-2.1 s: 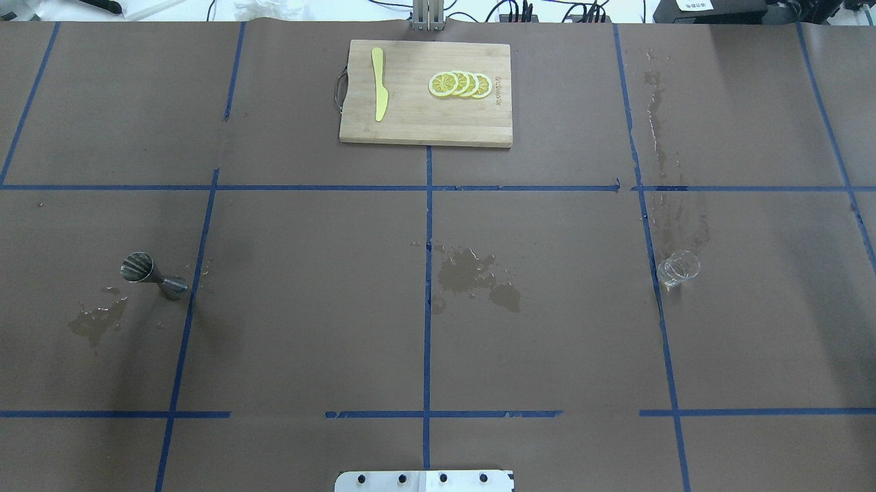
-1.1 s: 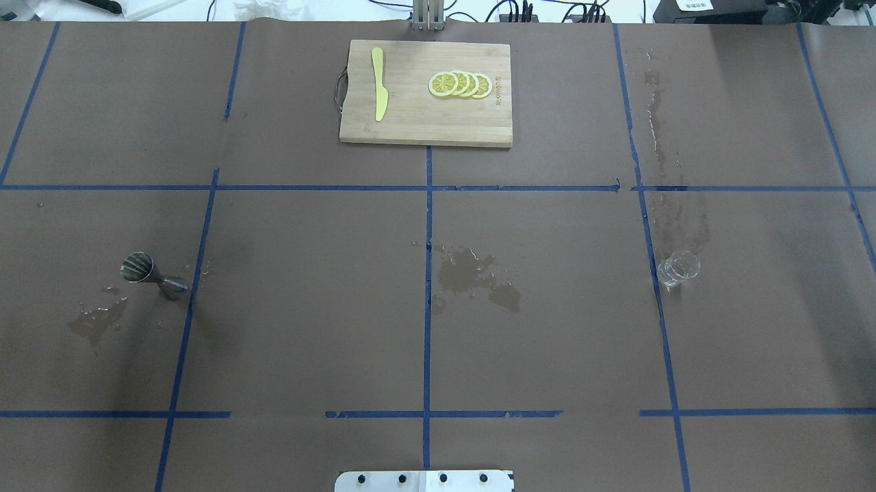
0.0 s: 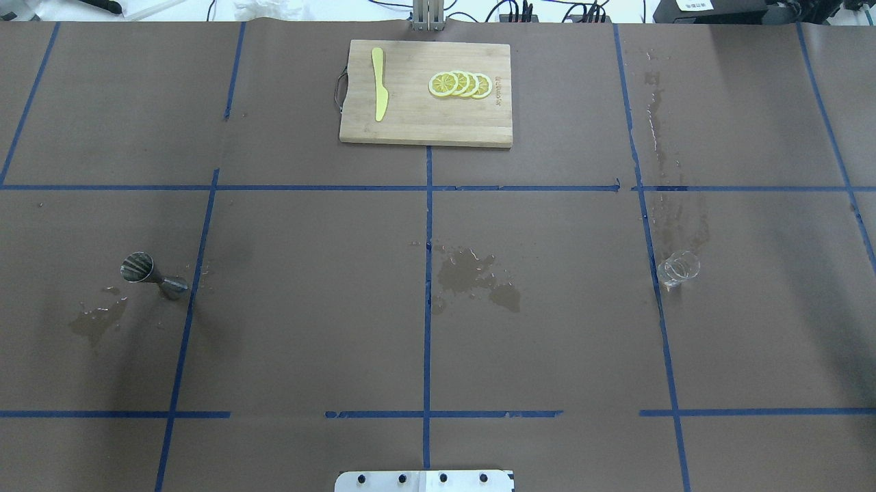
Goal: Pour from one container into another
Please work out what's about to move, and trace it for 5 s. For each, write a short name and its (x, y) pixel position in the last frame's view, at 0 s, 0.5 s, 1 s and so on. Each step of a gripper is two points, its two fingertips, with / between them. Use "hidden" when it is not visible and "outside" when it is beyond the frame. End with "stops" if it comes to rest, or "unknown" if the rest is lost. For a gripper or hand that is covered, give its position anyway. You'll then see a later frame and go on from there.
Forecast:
robot's left gripper: outside outside outside outside outside/(38, 154) (39, 172)/(84, 193) (72, 214)/(122, 231) (94, 252)/(145, 268) (110, 262)/(160, 278) (130, 267)/(178, 283) (134, 270)/(182, 286)

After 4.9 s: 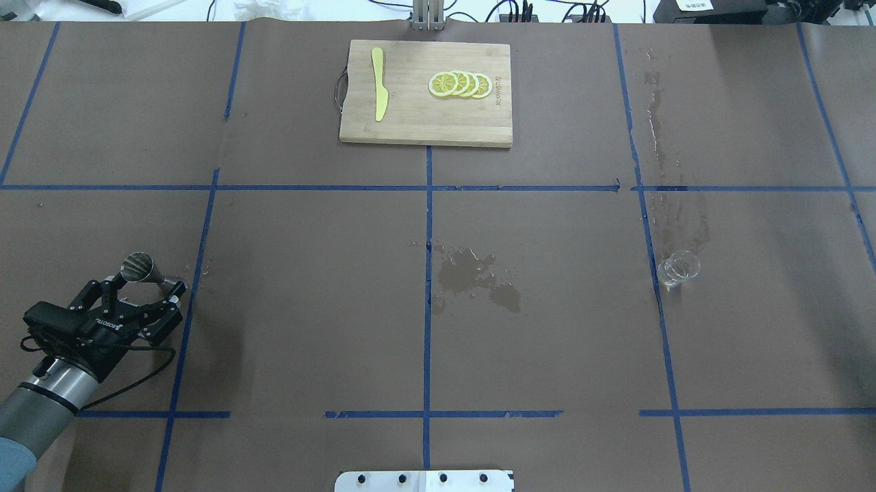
robot's left gripper: (134, 269)/(182, 285) (138, 271)/(180, 284) (147, 271)/(176, 281) (147, 271)/(176, 281) (156, 273)/(167, 277) (157, 276)/(167, 280) stops

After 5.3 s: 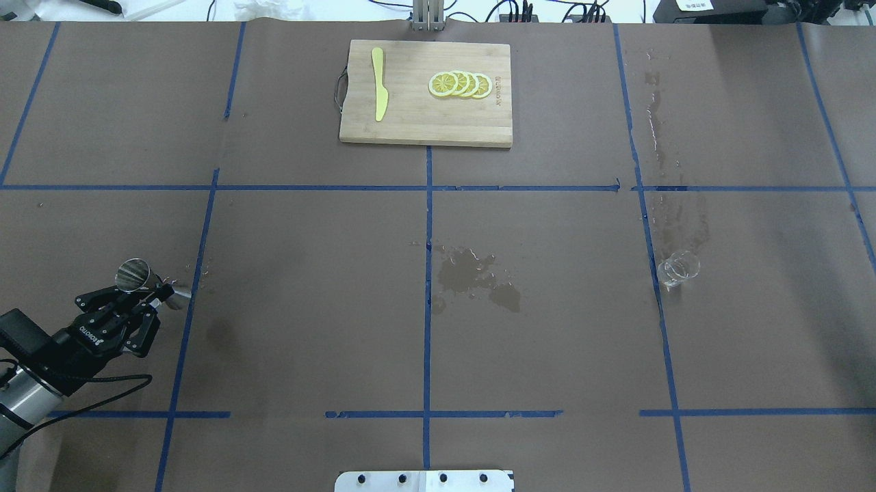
steel jigger: (152, 284) (158, 276) (164, 268) (204, 244) (279, 204) (349, 176) (403, 183) (424, 193) stops
robot's left gripper: (162, 280)/(171, 287) (167, 281)/(175, 290) (175, 263)/(181, 274) (255, 230)/(258, 243) (322, 186)/(323, 200) (372, 169)/(373, 182) (412, 191)/(413, 204) (427, 199)/(428, 211) stops
robot's right gripper: outside outside outside outside outside outside outside outside (865, 163)/outside (755, 191)/(812, 205) (700, 233)/(756, 247)

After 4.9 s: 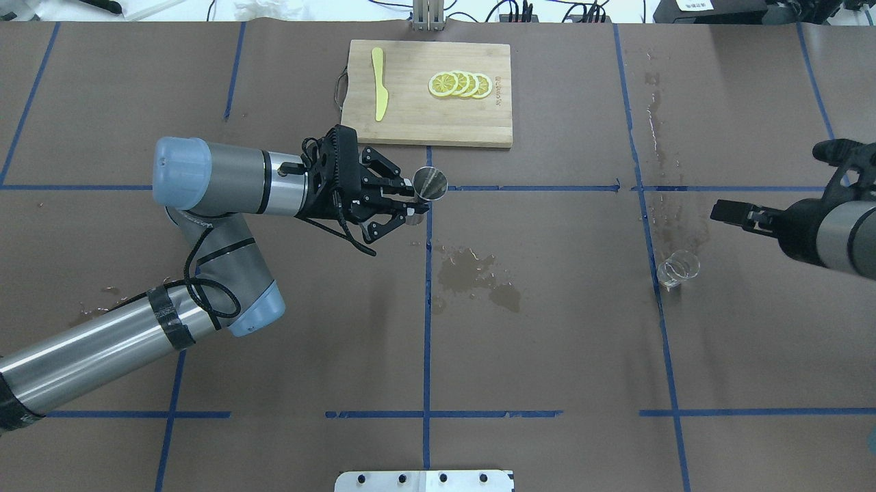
steel jigger: (426, 191) (426, 189) (425, 189) (424, 189) (423, 190) (422, 190) (421, 190) (418, 192) (416, 193) (410, 195) (408, 197)
robot's right gripper: (706, 224)/(762, 239) (694, 245)/(749, 257) (683, 254)/(738, 264) (677, 258)/(731, 266) (676, 263)/(731, 269) (657, 264)/(711, 269) (664, 265)/(719, 270) (662, 268)/(716, 272) (661, 268)/(712, 272) (661, 266)/(700, 269) (663, 266)/(698, 269)

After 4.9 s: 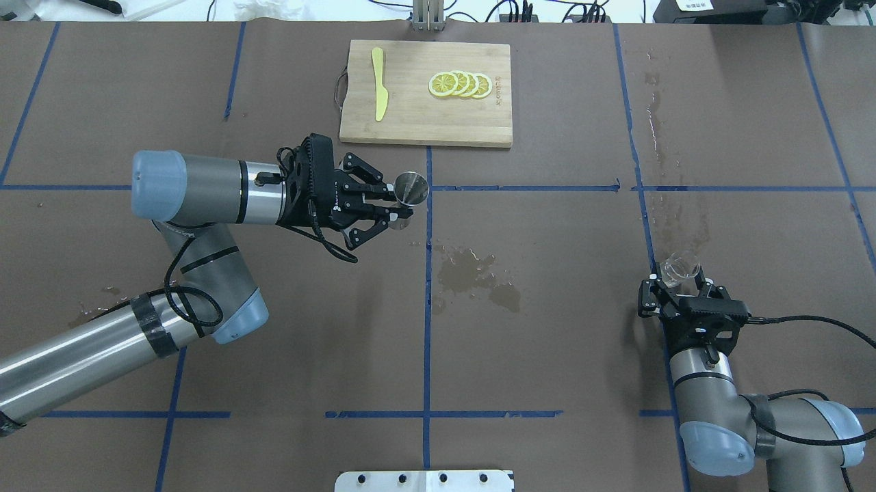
steel jigger: (408, 197) (408, 197) (408, 197) (407, 197) (404, 198) (404, 201) (406, 204) (410, 204) (414, 205) (418, 205) (421, 210)
small clear glass cup: (679, 269) (683, 269) (680, 261) (668, 241) (651, 217) (602, 191) (563, 172) (536, 171) (510, 170) (486, 170) (482, 172)
robot's left gripper: (412, 200)/(414, 213) (412, 201)/(413, 213) (413, 200)/(414, 213) (411, 201)/(412, 214) (408, 202)/(410, 215) (408, 204)/(409, 216) (410, 208)/(411, 220) (414, 210)/(416, 223) (415, 210)/(417, 223) (421, 210)/(424, 223) (425, 214)/(428, 226)
robot's right gripper: (661, 266)/(699, 269) (667, 265)/(696, 267) (665, 258)/(694, 261) (651, 237)/(681, 236) (632, 219)/(664, 211) (586, 193)/(618, 184) (538, 173)/(571, 161) (508, 165)/(541, 151) (492, 174)/(524, 159) (481, 182)/(512, 164) (477, 186)/(506, 166)

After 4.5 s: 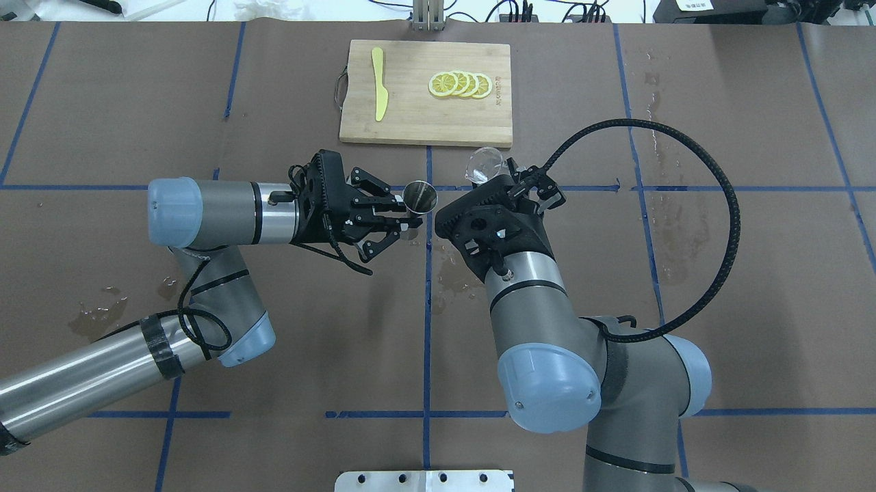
steel jigger: (418, 205) (421, 209) (424, 214) (428, 217) (432, 220) (437, 223) stops
small clear glass cup: (486, 169) (483, 172) (479, 174) (478, 176) (479, 179) (479, 182) (477, 187) stops
robot's left gripper: (421, 210)/(423, 222) (425, 213)/(428, 225) (430, 222)/(433, 234) (437, 226)/(441, 238) stops
robot's right gripper: (482, 181)/(513, 163) (477, 186)/(507, 167) (477, 185)/(506, 166) (478, 187)/(506, 167) (481, 189)/(508, 168) (481, 191)/(507, 170) (478, 197)/(503, 175) (479, 201)/(503, 179) (477, 200)/(498, 177) stops

